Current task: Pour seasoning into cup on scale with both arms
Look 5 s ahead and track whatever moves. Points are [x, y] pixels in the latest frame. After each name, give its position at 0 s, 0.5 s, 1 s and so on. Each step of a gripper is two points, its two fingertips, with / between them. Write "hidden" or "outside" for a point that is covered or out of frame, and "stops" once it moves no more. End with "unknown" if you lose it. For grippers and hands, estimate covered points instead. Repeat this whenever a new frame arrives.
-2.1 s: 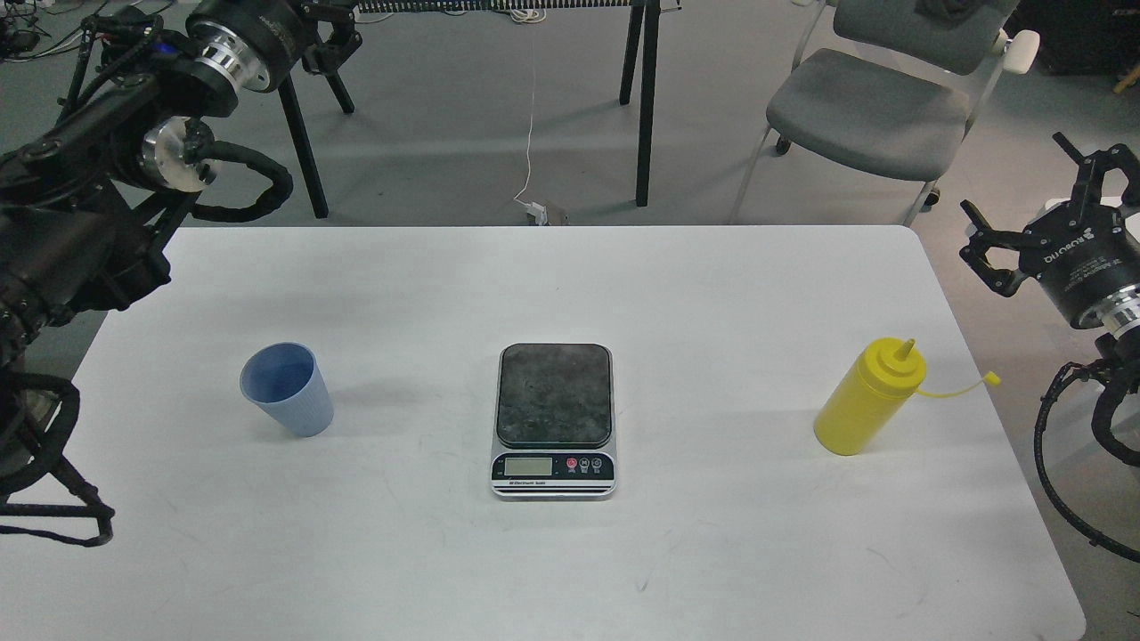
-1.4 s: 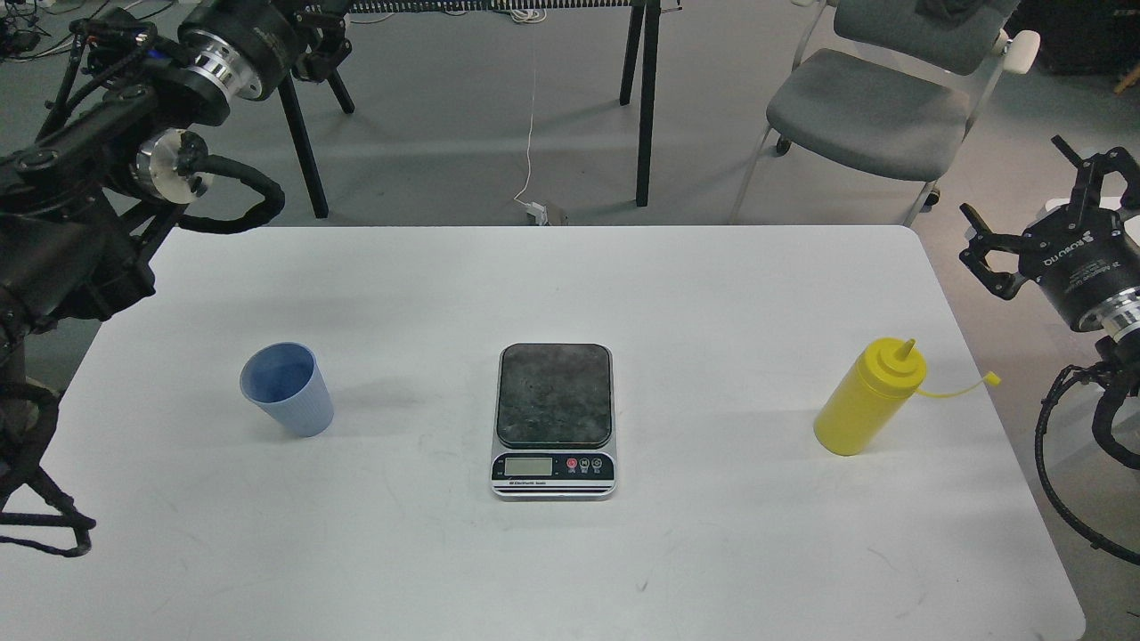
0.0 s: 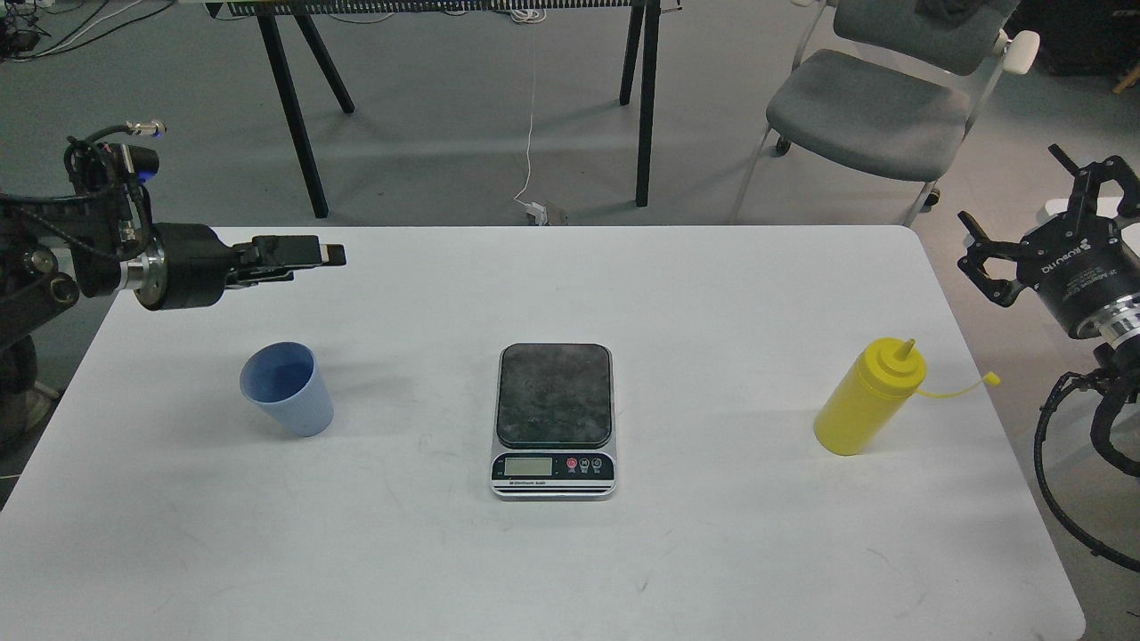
blue plastic cup: [287, 388] [287, 388] [287, 388] [287, 388] [286, 389] [278, 395] [270, 388] [297, 348] [415, 293] [534, 308] [552, 335]
robot's left gripper: [343, 263]/[295, 275] [286, 295]/[233, 299] [259, 347]/[203, 348] [265, 358]/[209, 360] [281, 380]/[227, 382] [270, 402]/[249, 402] [253, 390]/[250, 390] [275, 347]/[271, 346] [399, 276]/[395, 272] [557, 310]/[555, 304] [548, 330]/[545, 324]

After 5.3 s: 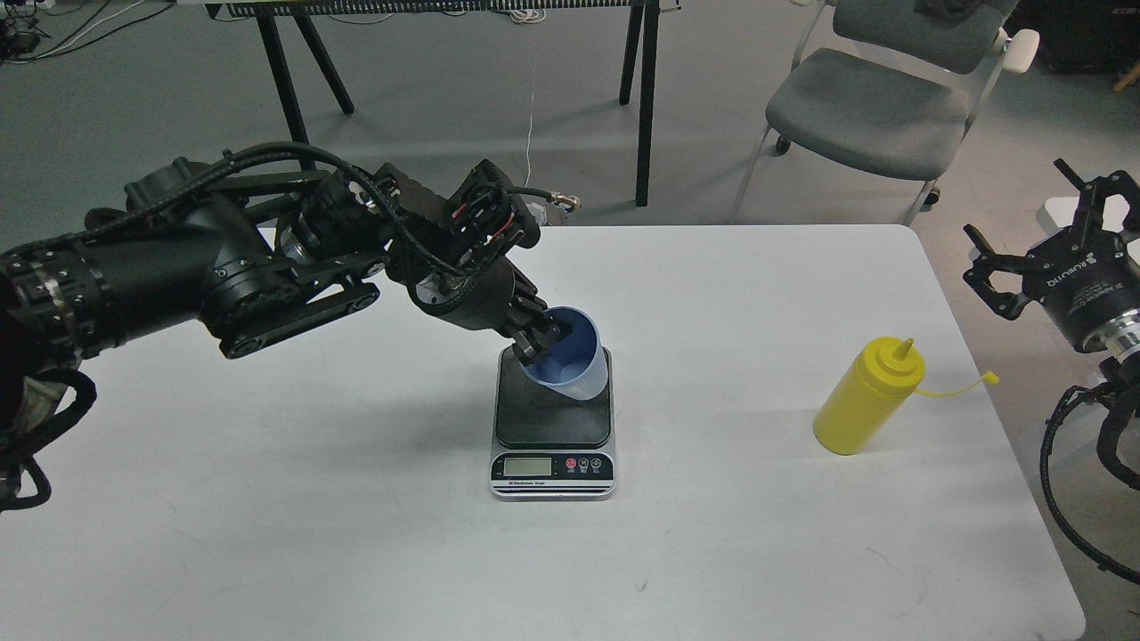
robot's left gripper: [566, 339]/[563, 334] [557, 352]/[554, 345] [554, 357]/[551, 350] [559, 361]/[549, 342] [591, 317]/[567, 284] outside outside outside/[229, 10] outside/[229, 16] outside/[232, 25] outside/[231, 31]
robot's right gripper: [1063, 163]/[978, 222] [1065, 165]/[979, 224] [1063, 167]/[977, 225] [1063, 170]/[977, 228] [1063, 171]/[978, 229] outside/[1091, 236] outside/[1112, 413] [1060, 402]/[971, 430] [968, 394]/[884, 421] [965, 396]/[880, 418] [927, 383]/[845, 404]

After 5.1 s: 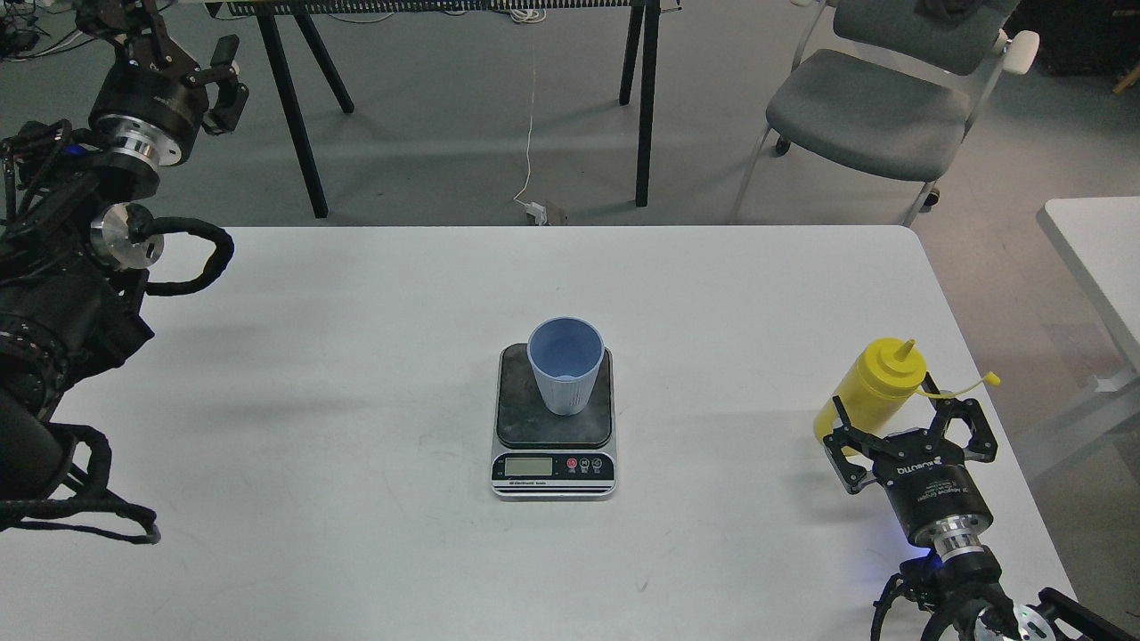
yellow squeeze bottle: [869, 395] [867, 394] [864, 390] [859, 392] [890, 348] [754, 193] [667, 179] [580, 204] [565, 225] [566, 216] [631, 120]
robot's left gripper: outside/[231, 36] outside/[235, 34] outside/[233, 32] outside/[232, 36] outside/[237, 35] outside/[246, 29] outside/[242, 26] outside/[261, 28] stops
robot's right gripper: [926, 377]/[845, 398] [908, 357]/[832, 375] [904, 353]/[831, 373] [881, 358]/[850, 366] [902, 310]/[881, 318] [752, 177]/[743, 191] [625, 195]/[631, 199] [550, 238]/[557, 236] [547, 255]/[554, 251] [549, 249]/[555, 244] [587, 154]/[593, 157]

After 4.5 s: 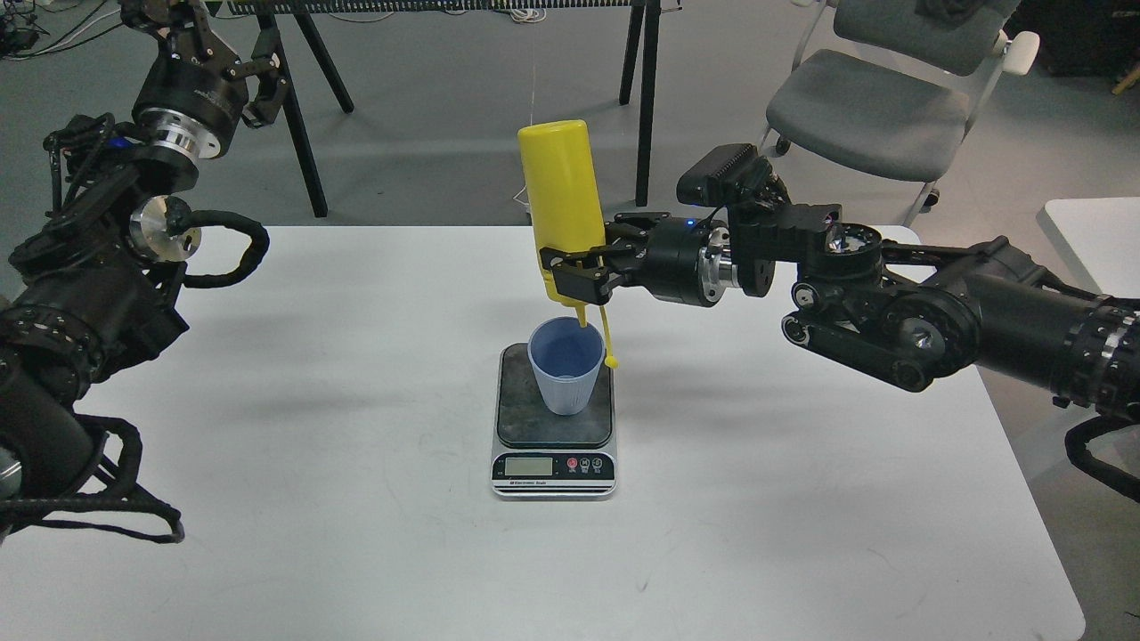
yellow squeeze bottle: [566, 215] [637, 111] [894, 75] [1017, 227] [987, 303] [956, 358] [920, 393] [896, 400] [889, 404] [889, 409] [892, 413]
robot's right gripper: [549, 249]/[555, 244] [602, 130]/[607, 135] [902, 55]/[889, 64] [1038, 196]/[1024, 197] [999, 285]/[987, 285] [976, 332]/[965, 332] [939, 365]/[928, 365] [908, 368]/[895, 368] [924, 374]/[871, 373] [942, 383]/[856, 382] [945, 409]/[859, 408]

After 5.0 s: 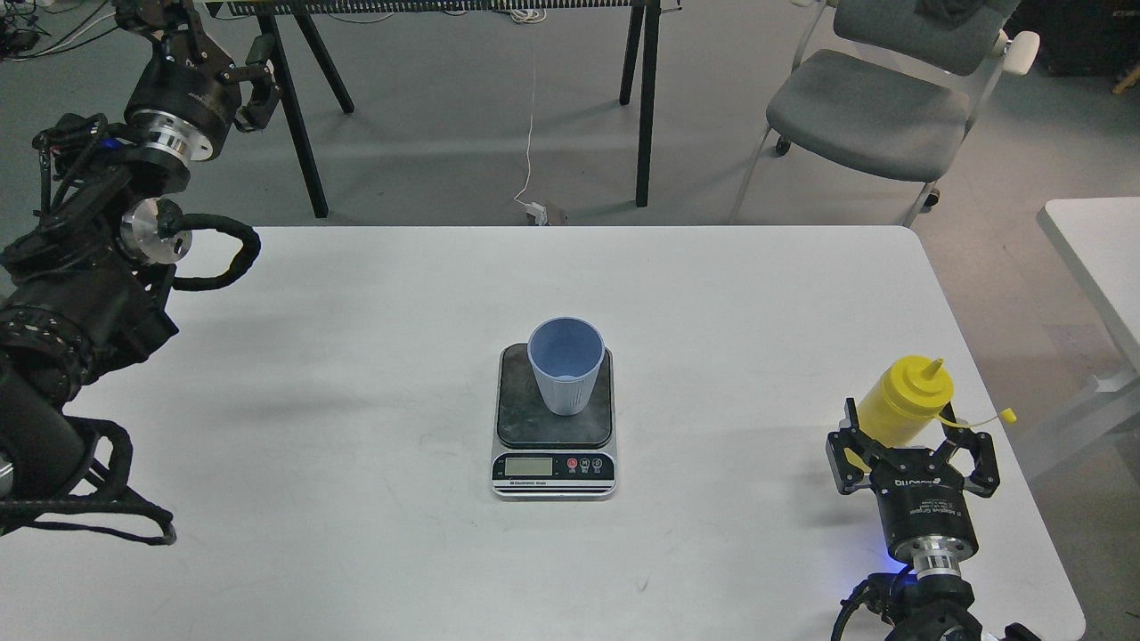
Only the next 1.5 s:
robot's left gripper: outside/[267, 35] outside/[268, 40] outside/[271, 44] outside/[294, 54]
robot's right gripper: [944, 406]/[858, 405] [1007, 431]/[914, 436] outside/[1133, 369] outside/[1018, 71]

